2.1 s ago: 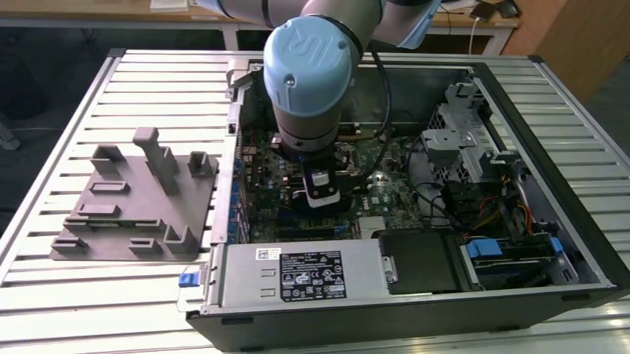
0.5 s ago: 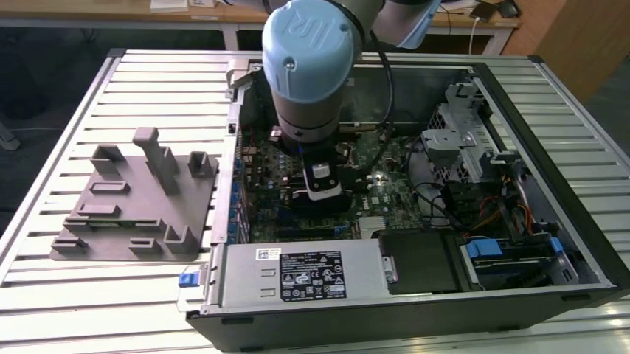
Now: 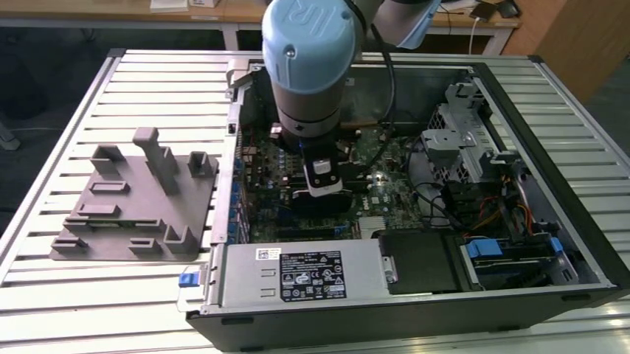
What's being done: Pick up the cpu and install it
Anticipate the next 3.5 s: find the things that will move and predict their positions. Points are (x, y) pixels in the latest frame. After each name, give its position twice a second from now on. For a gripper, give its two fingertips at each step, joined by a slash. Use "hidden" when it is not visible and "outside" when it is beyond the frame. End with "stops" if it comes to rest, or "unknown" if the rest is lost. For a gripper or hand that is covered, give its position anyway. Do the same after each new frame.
gripper: (311, 165)/(310, 164) (313, 169)/(313, 169) (318, 173)/(318, 173) (322, 172)/(322, 172) (324, 169)/(324, 169) (327, 166)/(326, 166) (328, 162)/(328, 162) (330, 161)/(330, 161)

